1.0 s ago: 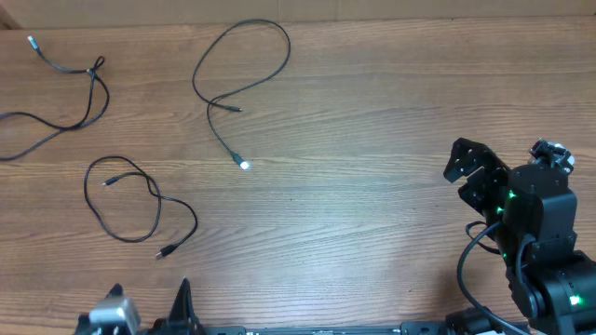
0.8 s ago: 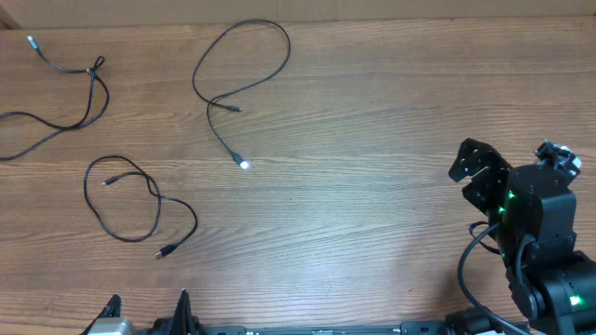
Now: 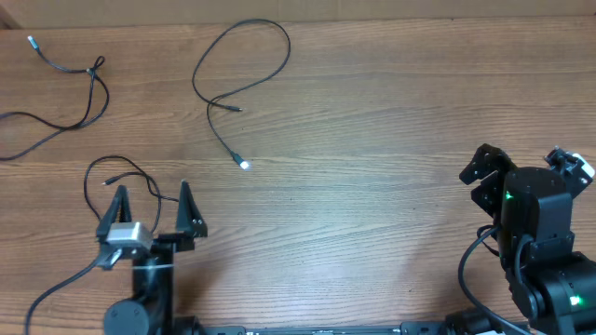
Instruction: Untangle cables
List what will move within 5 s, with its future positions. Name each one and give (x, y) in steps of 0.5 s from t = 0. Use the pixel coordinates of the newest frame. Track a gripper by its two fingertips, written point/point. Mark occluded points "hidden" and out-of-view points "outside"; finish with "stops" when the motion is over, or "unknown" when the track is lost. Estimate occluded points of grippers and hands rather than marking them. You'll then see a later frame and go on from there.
robot's left gripper: (127, 186)/(184, 182) (143, 189)/(196, 185) (157, 199)/(206, 196) stops
robot's right gripper: (485, 152)/(524, 190) (483, 162)/(524, 200) (483, 162)/(524, 200) (483, 162)/(524, 200) (488, 154)/(526, 193) (479, 160)/(519, 178) (474, 173)/(514, 183) (458, 177)/(498, 182) (442, 184)/(486, 187) stops

